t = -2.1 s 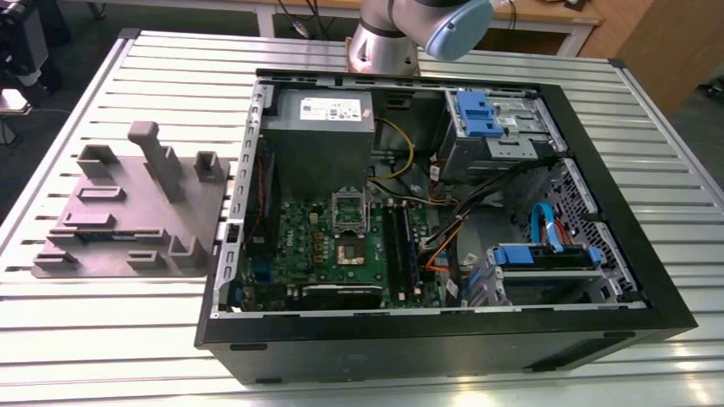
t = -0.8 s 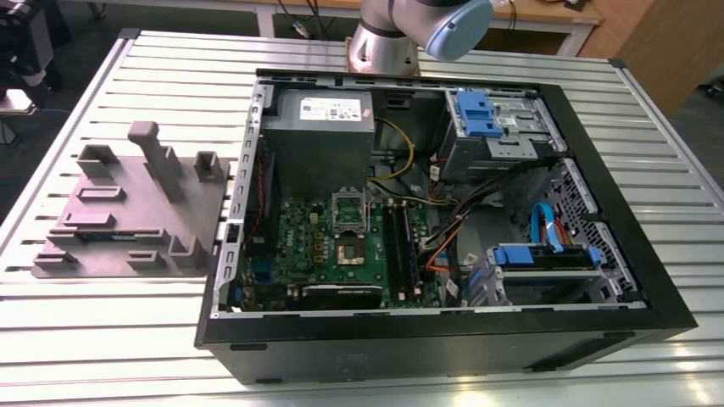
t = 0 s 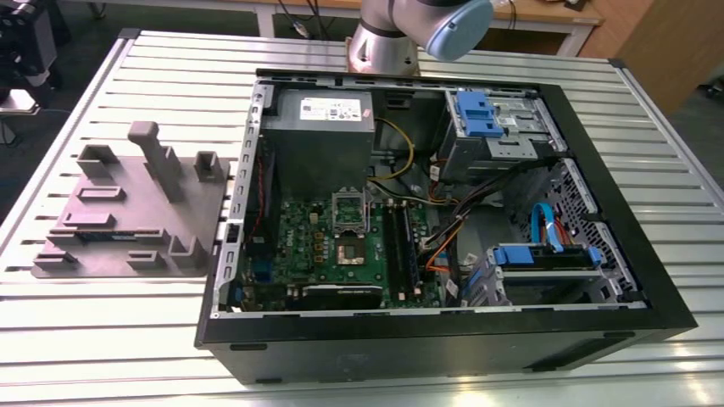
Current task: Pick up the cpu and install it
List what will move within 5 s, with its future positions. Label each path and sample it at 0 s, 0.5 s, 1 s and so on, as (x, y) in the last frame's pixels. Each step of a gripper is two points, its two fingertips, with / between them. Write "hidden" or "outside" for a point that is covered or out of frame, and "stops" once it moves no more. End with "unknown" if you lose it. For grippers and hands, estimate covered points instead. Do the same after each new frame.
square silver CPU: (18, 102) (18, 102) (19, 102) (19, 102) (22, 102) (27, 102) (29, 102) (30, 102) (32, 102) stops
gripper: (54, 100)/(16, 99) (56, 100)/(17, 99) (56, 100)/(17, 98) (55, 99)/(17, 98) (55, 99)/(16, 97) (63, 99)/(25, 98) (64, 99)/(26, 98) (65, 99)/(27, 98) (68, 99)/(30, 98) stops

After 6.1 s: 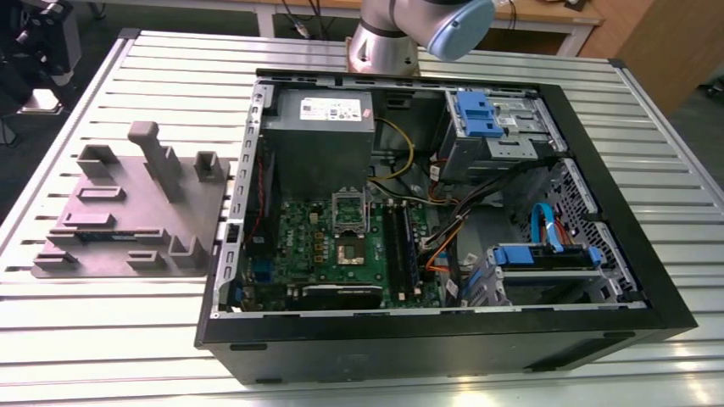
square silver CPU: (41, 102) (44, 102) (48, 102) (51, 102) (55, 102) (56, 102) (57, 102) stops
gripper: (76, 100)/(38, 98) (79, 100)/(41, 98) (84, 100)/(46, 98) (85, 100)/(47, 98) (89, 100)/(51, 99) (90, 100)/(52, 99) stops

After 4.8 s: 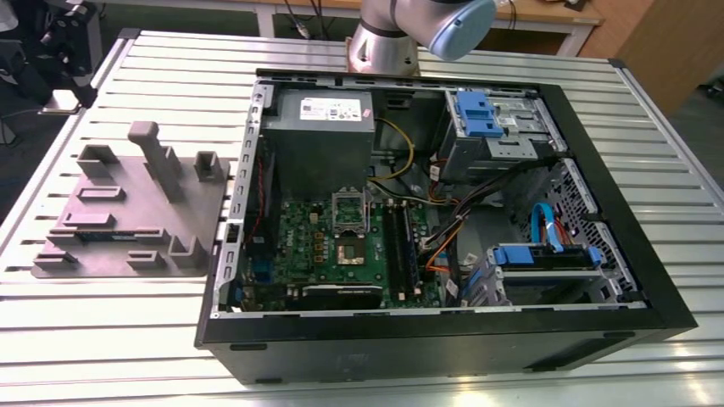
square silver CPU: (61, 102) (63, 102) (66, 102) (69, 102) (70, 102) (72, 102) (75, 103) (77, 103) stops
gripper: (95, 100)/(57, 99) (97, 100)/(60, 99) (99, 100)/(61, 99) (102, 100)/(64, 99) (104, 101)/(66, 99) (105, 101)/(67, 99) (108, 101)/(70, 99) (109, 101)/(71, 99) (113, 101)/(75, 100) stops

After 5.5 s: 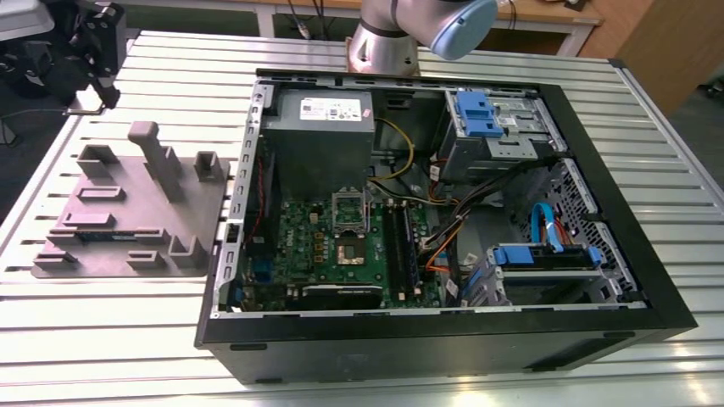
square silver CPU: (85, 103) (86, 103) (87, 103) (89, 103) (94, 103) (99, 103) (104, 103) (109, 103) (113, 103) stops
gripper: (117, 101)/(80, 100) (118, 101)/(81, 100) (119, 101)/(82, 100) (121, 101)/(83, 100) (125, 101)/(88, 100) (129, 101)/(92, 100) (135, 102)/(98, 100) (140, 102)/(103, 101) (144, 102)/(107, 101) stops

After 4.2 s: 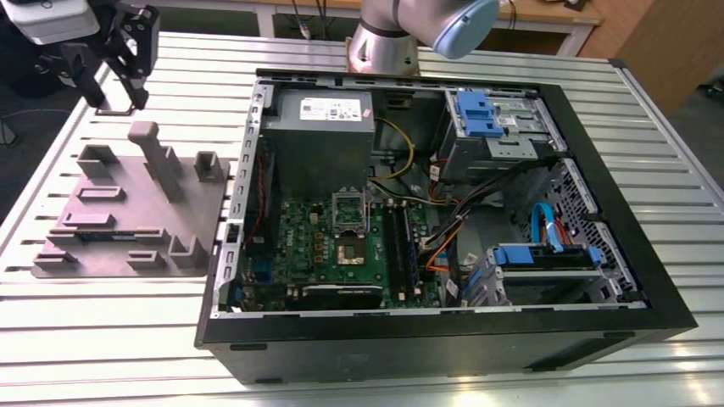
square silver CPU: (114, 103) (116, 103) (117, 103) (119, 103) (121, 103) (123, 103) (125, 103) (127, 103) (129, 103) stops
gripper: (145, 102)/(108, 101) (147, 102)/(110, 101) (148, 102)/(111, 101) (150, 102)/(113, 101) (151, 102)/(114, 101) (153, 102)/(116, 101) (154, 102)/(117, 101) (155, 102)/(119, 101) stops

